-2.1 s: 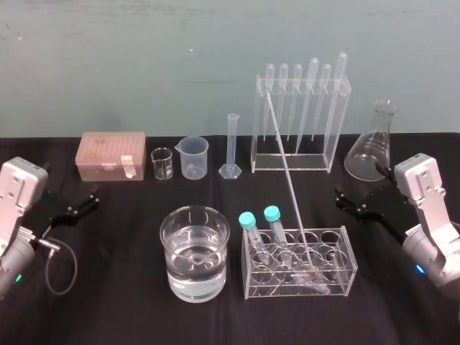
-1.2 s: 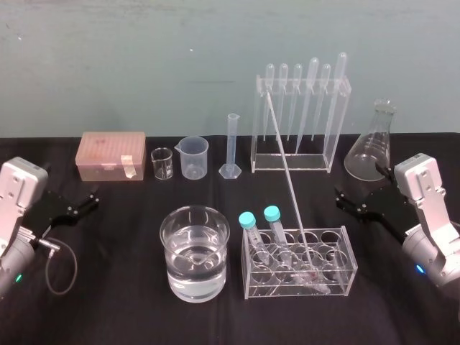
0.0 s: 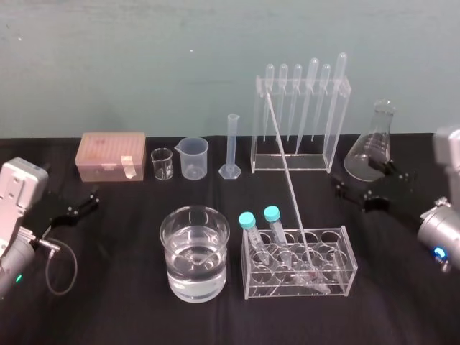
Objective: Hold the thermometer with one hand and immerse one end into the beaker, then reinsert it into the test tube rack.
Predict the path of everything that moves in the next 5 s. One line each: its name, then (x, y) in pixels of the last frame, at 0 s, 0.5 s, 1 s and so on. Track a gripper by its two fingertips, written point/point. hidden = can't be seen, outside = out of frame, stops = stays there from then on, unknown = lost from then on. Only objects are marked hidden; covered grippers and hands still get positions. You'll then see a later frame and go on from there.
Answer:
glass thermometer: (290, 184) (290, 184) (290, 184) (290, 184) (290, 184) (290, 184) (288, 181) (289, 157) (297, 111) (243, 66) (177, 96)
robot's right gripper: (326, 174)/(361, 158) (302, 151)/(328, 138) (257, 138)/(285, 124) (241, 146)/(270, 128) (242, 144)/(268, 128) (250, 139)/(262, 132) (257, 137)/(260, 135) (257, 110)/(259, 108) (299, 59)/(301, 57) outside (147, 36)/(148, 33)

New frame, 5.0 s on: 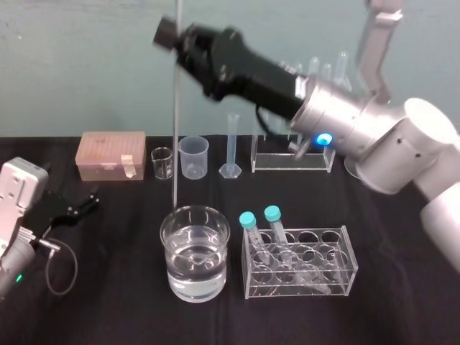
glass thermometer: (177, 96) (181, 165) (185, 191) (186, 193) stops
robot's right gripper: (147, 36)/(148, 33) (149, 126)/(150, 123) (150, 151)/(152, 148) (151, 154)/(153, 152) (152, 154)/(154, 151) (153, 151)/(154, 149) (152, 154)/(153, 151) stops

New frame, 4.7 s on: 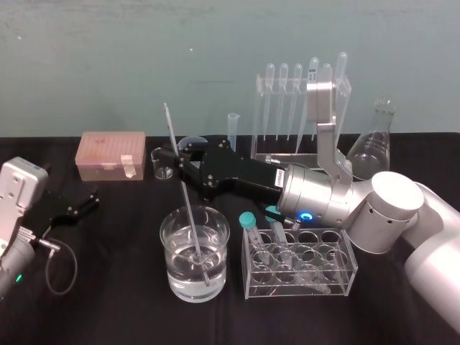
glass thermometer: (186, 195) (186, 195) (187, 196) (187, 196) (187, 196) (187, 196) (187, 196) (186, 156) (230, 58) (306, 92) (325, 131)
robot's right gripper: (153, 155)/(154, 152) (153, 156)/(154, 153) (153, 157)/(155, 154) (153, 157)/(155, 154) (154, 156)/(155, 153) (153, 155)/(155, 152) (153, 156)/(155, 153) (156, 115)/(157, 113) outside (300, 31)/(303, 29) (313, 92)/(315, 90)

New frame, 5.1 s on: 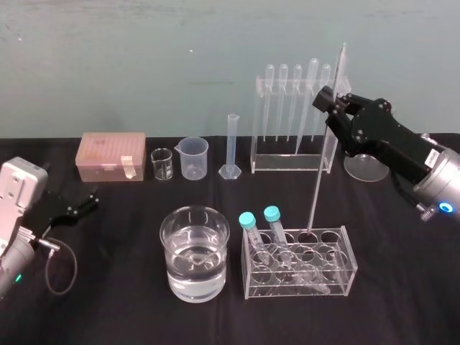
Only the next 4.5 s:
glass thermometer: (326, 139) (313, 161) (308, 181) (300, 183) (292, 185) (287, 186) stops
robot's right gripper: (311, 94)/(313, 92) (297, 111)/(299, 109) (290, 139)/(292, 137) (289, 139)/(291, 137) (287, 141)/(290, 138) (279, 144)/(293, 131) (318, 116)/(354, 100) (351, 186)/(391, 176) stops

